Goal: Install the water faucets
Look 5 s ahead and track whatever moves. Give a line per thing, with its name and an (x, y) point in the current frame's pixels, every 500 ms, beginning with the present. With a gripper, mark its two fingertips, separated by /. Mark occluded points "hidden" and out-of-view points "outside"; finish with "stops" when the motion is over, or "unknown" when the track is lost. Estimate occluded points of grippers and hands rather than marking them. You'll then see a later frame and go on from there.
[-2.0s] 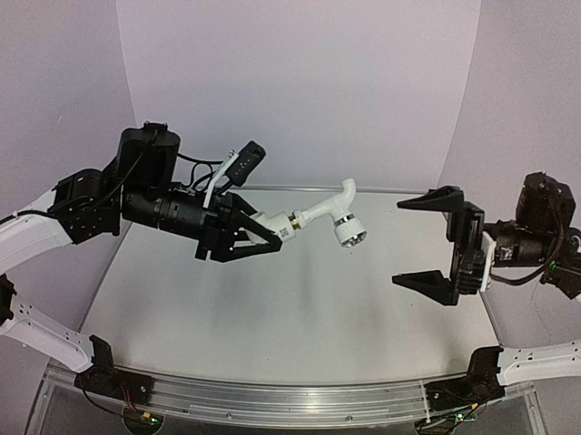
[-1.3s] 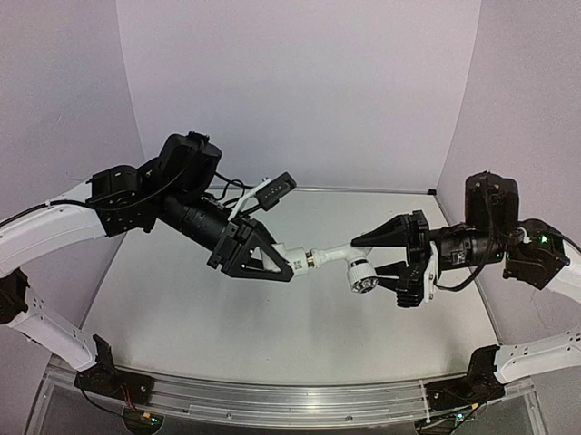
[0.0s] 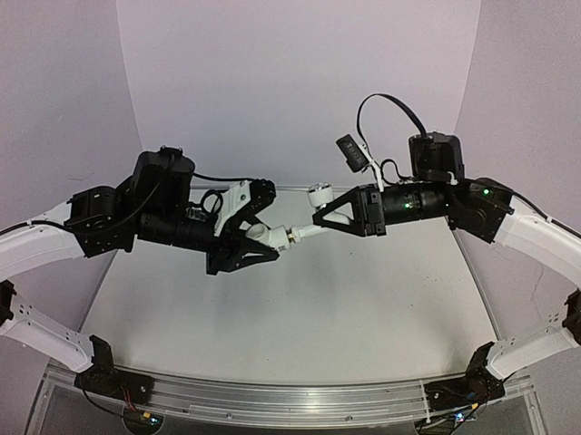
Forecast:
white plastic faucet: (321, 215) (307, 208) (316, 229) (338, 245) (336, 248) (330, 245) (330, 240) (330, 237) (339, 233) (348, 246) (345, 235)
white pipe elbow fitting: (267, 238) (256, 233) (256, 251) (273, 258) (272, 256) (267, 250) (266, 246) (266, 244) (270, 239) (285, 253) (286, 256)
robot's left gripper: (273, 235)/(276, 254) (259, 228)/(265, 247) (262, 251)/(264, 269) (285, 268)/(283, 282) (280, 257)/(279, 273) (270, 247)/(272, 269) (272, 237)/(277, 260) (267, 235)/(273, 256) (277, 240)/(280, 258) (289, 254)/(292, 270) (292, 257)/(294, 274)
robot's right gripper: (316, 217)/(318, 214) (321, 198)/(327, 188) (385, 237)/(387, 167) (357, 273)/(350, 223) (333, 251)/(331, 238) (321, 249)/(321, 243) (321, 220)/(323, 212) (387, 244)/(395, 172) (365, 263)/(369, 211) (351, 265)/(356, 221) (342, 222)/(348, 170)

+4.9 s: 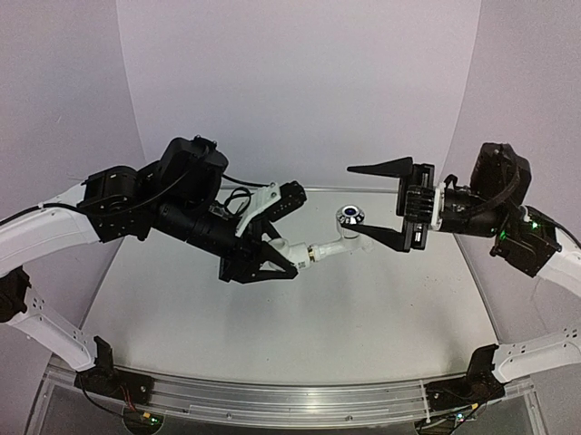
white plastic faucet: (346, 235) (339, 240) (339, 252) (340, 258) (343, 258) (345, 249) (344, 239) (345, 238) (341, 232) (339, 235) (337, 247)
white pipe elbow fitting: (287, 256) (280, 260) (279, 266) (276, 265) (273, 258) (275, 252) (278, 248) (282, 252) (284, 257) (282, 260) (278, 260)
robot's left gripper: (292, 257)/(295, 274) (285, 261)/(287, 278) (283, 267)/(284, 283) (283, 270)/(281, 287) (281, 260)/(278, 278) (283, 251)/(280, 269) (283, 243)/(281, 260) (289, 261)/(288, 275) (289, 259)/(289, 273) (288, 265)/(287, 279) (283, 266)/(282, 280)
robot's right gripper: (343, 223)/(349, 170) (330, 230)/(332, 198) (328, 236)/(329, 192) (333, 228)/(336, 185) (351, 260)/(348, 212) (343, 272)/(339, 208) (344, 262)/(342, 194) (351, 248)/(352, 174) (342, 236)/(344, 164) (332, 207)/(342, 154) (332, 232)/(338, 181)

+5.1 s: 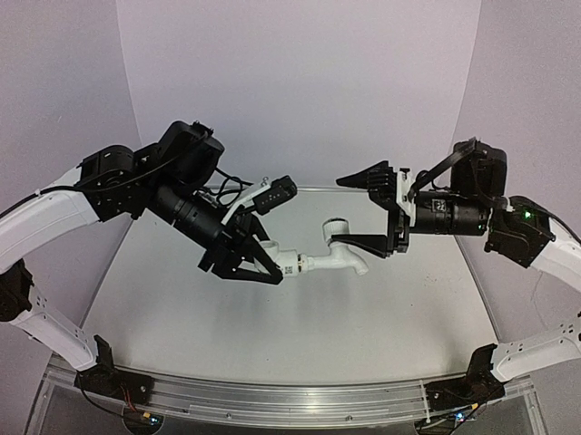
white plastic faucet: (337, 251) (337, 228) (344, 235) (352, 242) (357, 250) (352, 244) (342, 236) (337, 246) (336, 240) (333, 231) (325, 231)
white pipe elbow fitting: (277, 260) (275, 243) (282, 247) (290, 251) (294, 256) (289, 246) (279, 231) (278, 243) (276, 243) (274, 245) (267, 243)
robot's left gripper: (281, 266)/(280, 280) (280, 249)/(280, 262) (284, 252)/(281, 261) (293, 257)/(291, 263) (301, 266)/(298, 270) (300, 265)/(297, 270) (286, 232)/(285, 247) (283, 239)/(285, 263) (281, 235)/(285, 259) (287, 241)/(291, 264) (278, 237)/(283, 257)
robot's right gripper: (334, 234)/(339, 183) (375, 255)/(377, 180) (366, 285)/(360, 226) (358, 271)/(359, 228) (348, 261)/(348, 237) (346, 259)/(346, 243) (333, 238)/(334, 221) (330, 251)/(331, 240) (329, 241)/(330, 230) (324, 233)/(325, 222) (329, 235)/(333, 186)

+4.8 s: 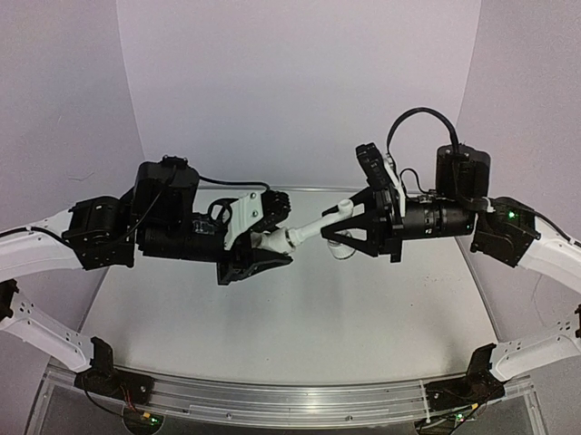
white plastic faucet: (332, 229) (314, 234) (327, 247) (332, 255) (335, 247) (332, 246) (329, 247) (326, 261) (324, 262) (326, 256) (330, 246)
white pipe elbow fitting: (273, 242) (257, 244) (266, 253) (271, 261) (278, 261) (275, 267) (270, 265) (264, 265) (255, 251) (255, 237) (260, 230)
robot's left gripper: (285, 237)/(289, 259) (272, 247)/(275, 263) (283, 262)/(284, 272) (288, 270)/(288, 279) (292, 269)/(294, 278) (290, 277)/(291, 286) (286, 275)/(285, 284) (282, 277)/(278, 286) (279, 265)/(272, 275) (277, 255)/(268, 266) (286, 246)/(280, 256)
robot's right gripper: (324, 230)/(324, 216) (371, 239)/(375, 166) (358, 283)/(357, 228) (336, 282)/(339, 229) (331, 269)/(339, 205) (314, 219)/(324, 171) (317, 221)/(322, 189) (322, 241)/(322, 222) (324, 253)/(323, 238) (325, 268)/(323, 235) (327, 280)/(322, 237)

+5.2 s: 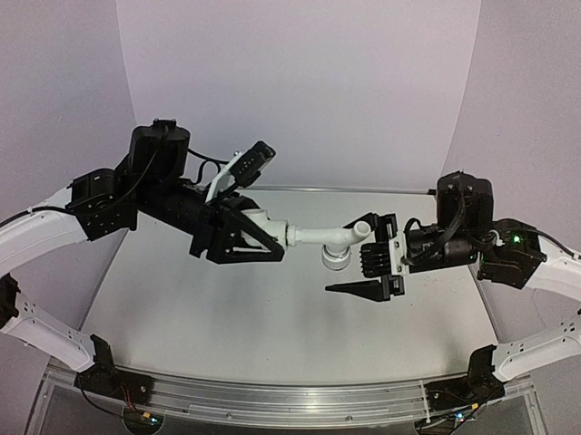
white plastic faucet: (332, 242) (331, 233) (333, 232) (334, 236) (328, 224) (327, 219) (335, 232) (332, 223) (326, 211) (328, 228) (332, 238)
white pipe elbow fitting: (262, 229) (259, 223) (260, 221) (264, 221) (264, 214) (266, 211) (274, 221) (269, 214) (264, 209) (270, 223) (273, 229)
robot's left gripper: (287, 243)/(282, 254) (284, 234)/(278, 244) (285, 230)/(279, 240) (290, 230)/(285, 241) (284, 222)/(287, 231) (285, 227)/(287, 225) (294, 239)/(295, 234) (292, 233)/(294, 228) (281, 218)/(283, 216) (284, 235)/(285, 232) (290, 247)/(291, 242)
robot's right gripper: (327, 287)/(321, 239) (327, 294)/(321, 235) (327, 287)/(323, 237) (331, 287)/(326, 237) (348, 260)/(359, 192) (361, 267)/(374, 214) (346, 234)/(366, 201) (326, 245)/(334, 226) (316, 230)/(323, 207) (332, 260)/(344, 223) (318, 265)/(319, 240)

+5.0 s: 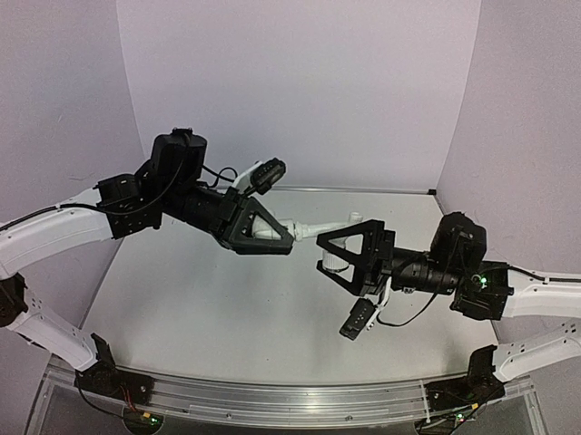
white plastic faucet: (332, 238) (332, 234) (339, 234) (338, 240) (338, 247) (338, 247) (338, 249) (329, 218) (262, 199) (252, 215) (270, 218)
white pipe elbow fitting: (273, 229) (273, 229) (276, 227) (276, 233) (276, 236) (275, 235) (276, 236) (275, 215) (238, 201) (230, 215) (242, 220)
robot's left gripper: (290, 247)/(291, 242) (290, 247)/(290, 243) (294, 246)/(293, 243) (293, 253)/(293, 249) (293, 256)/(292, 251) (292, 257)/(291, 249) (292, 258)/(291, 250) (291, 232)/(294, 230) (228, 206)/(239, 203) (235, 229)/(242, 222) (263, 232)/(264, 221)
robot's right gripper: (318, 265)/(319, 240) (315, 255)/(317, 239) (319, 259)/(322, 230) (320, 261)/(322, 236) (321, 261)/(322, 243) (321, 263)/(322, 253) (321, 267)/(323, 255) (338, 292)/(338, 259) (328, 262)/(339, 201) (337, 244)/(357, 197) (346, 262)/(353, 213)

